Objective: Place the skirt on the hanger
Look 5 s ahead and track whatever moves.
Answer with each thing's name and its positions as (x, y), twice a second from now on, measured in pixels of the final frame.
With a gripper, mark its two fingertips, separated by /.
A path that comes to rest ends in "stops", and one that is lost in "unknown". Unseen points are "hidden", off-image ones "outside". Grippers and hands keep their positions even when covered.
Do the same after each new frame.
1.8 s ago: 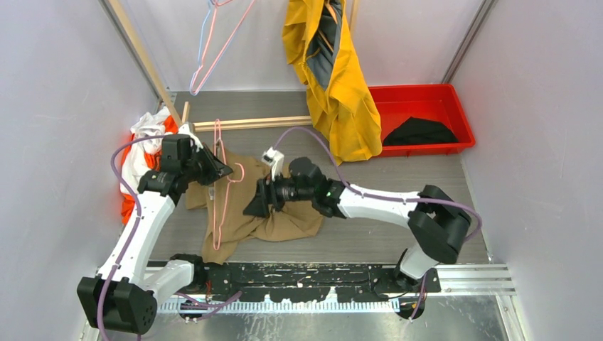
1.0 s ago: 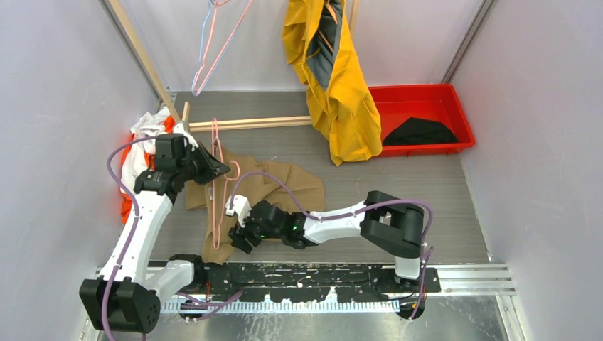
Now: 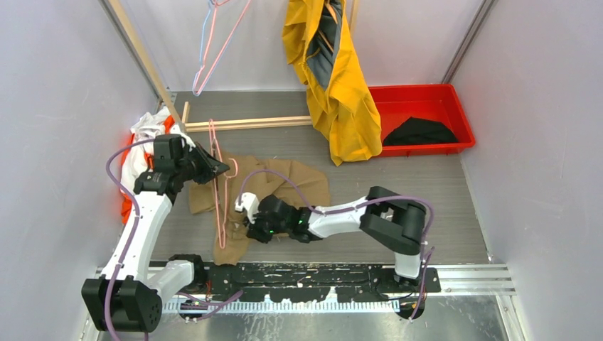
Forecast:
brown skirt: (255, 199) (262, 198) (269, 196) (275, 195) (278, 195) (279, 193) (277, 190) stops
pink wire hanger: (221, 183) (226, 186) (231, 189) (236, 191) (234, 192) (230, 192) (228, 193) (227, 192) stops
robot's left gripper: (226, 168)/(227, 167) (229, 170)/(230, 169) (242, 174)/(242, 173) (234, 174)/(234, 173) (226, 172)/(227, 171) (222, 176)/(223, 175) (217, 177)/(217, 176) (216, 180)/(216, 179) (215, 175)/(215, 174) stops
robot's right gripper: (248, 235)/(248, 234) (275, 233)/(276, 231) (294, 229)/(295, 227) (300, 216)/(307, 211) (285, 221)/(298, 212) (275, 242)/(285, 233) (277, 230)/(280, 227) (296, 211)/(298, 211) (285, 216)/(295, 208) (270, 224)/(279, 213) (271, 219)/(277, 212)

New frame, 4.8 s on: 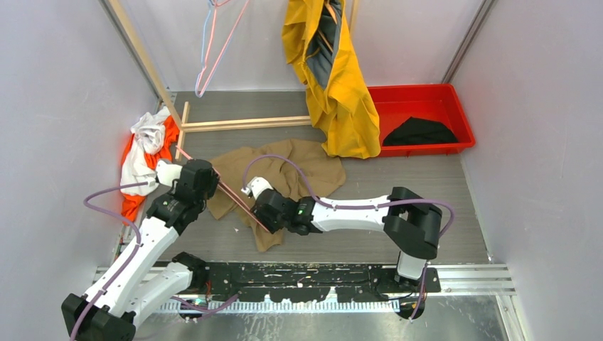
brown skirt: (275, 187) (275, 187) (279, 189) (285, 193) stops
pink wire hanger: (224, 188) (224, 192) (234, 194) (250, 195) (254, 196) (255, 197) (256, 198) (257, 199) stops
robot's left gripper: (213, 174)/(213, 173) (211, 177)/(211, 176) (214, 175)/(214, 174) (237, 172)/(238, 171) (244, 175)/(245, 174) (243, 174)/(244, 173) (242, 175)/(242, 174) (242, 175)/(242, 174) (241, 175)/(242, 174) (233, 190)/(245, 171) (216, 191)/(239, 184)
robot's right gripper: (267, 221)/(277, 211) (279, 219)/(279, 218) (285, 221)/(285, 221) (311, 225)/(311, 225) (312, 233)/(316, 230) (285, 208)/(296, 200) (270, 213)/(281, 204) (267, 208)/(277, 198) (271, 216)/(273, 214) stops

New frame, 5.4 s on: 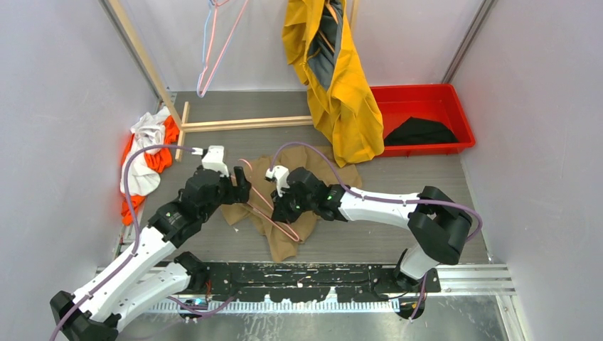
robot's left gripper: (228, 182)/(250, 183) (245, 176)/(263, 182) (252, 176)/(255, 177) (250, 175)/(252, 175) (248, 174)/(250, 174) (244, 174)/(246, 174) (242, 170)/(244, 171) (242, 170)/(244, 170) (240, 170)/(242, 170) (243, 174)/(245, 174) (247, 170)/(248, 170)
robot's right gripper: (273, 218)/(274, 217) (273, 219)/(273, 218) (272, 220)/(272, 219) (279, 220)/(288, 211) (303, 235)/(312, 228) (301, 237)/(313, 228) (292, 244)/(305, 232) (294, 242)/(307, 231) (309, 223)/(310, 223) (319, 212)/(319, 212) (321, 216)/(322, 216)

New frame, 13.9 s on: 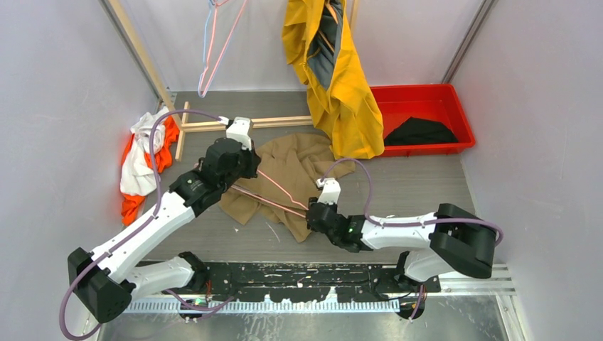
pink wire hanger: (258, 187) (264, 189) (266, 188) (266, 190) (264, 192) (263, 195) stops
robot's left gripper: (259, 159)/(261, 159) (264, 158)/(266, 159) (262, 160)/(264, 160) (261, 161)/(263, 162) (259, 167)/(260, 167) (259, 171)/(261, 171) stops
robot's right gripper: (307, 214)/(315, 213) (306, 214)/(315, 212) (298, 227)/(317, 221) (303, 225)/(312, 222) (299, 222)/(308, 220) (301, 221)/(313, 220) (305, 212)/(317, 212) (307, 206)/(313, 206) (308, 203)/(311, 203) (312, 208)/(312, 208) (312, 213)/(316, 213)

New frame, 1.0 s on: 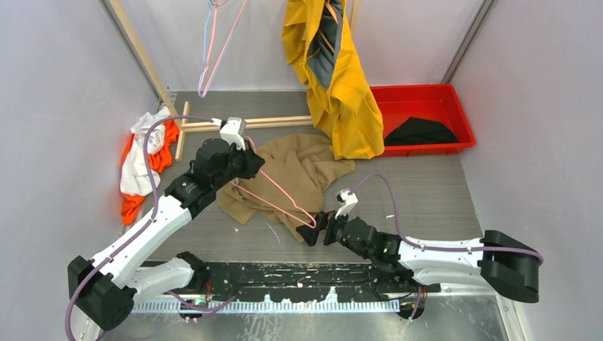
robot's left gripper: (262, 160)/(264, 160) (261, 161)/(263, 162) (259, 167)/(260, 167) (259, 171)/(261, 171) (262, 173)/(263, 174) (262, 173)/(263, 174) (262, 173)/(263, 174) (262, 173)/(263, 174) (262, 173)/(263, 174) (262, 173)/(264, 174) (267, 171)/(268, 172)
robot's right gripper: (298, 227)/(317, 221) (303, 224)/(312, 222) (299, 222)/(308, 220) (301, 221)/(313, 220) (305, 212)/(317, 212) (307, 206)/(313, 206) (308, 203)/(311, 203) (312, 208)/(312, 208) (312, 213)/(316, 213) (309, 205)/(316, 205) (317, 198)/(326, 199)

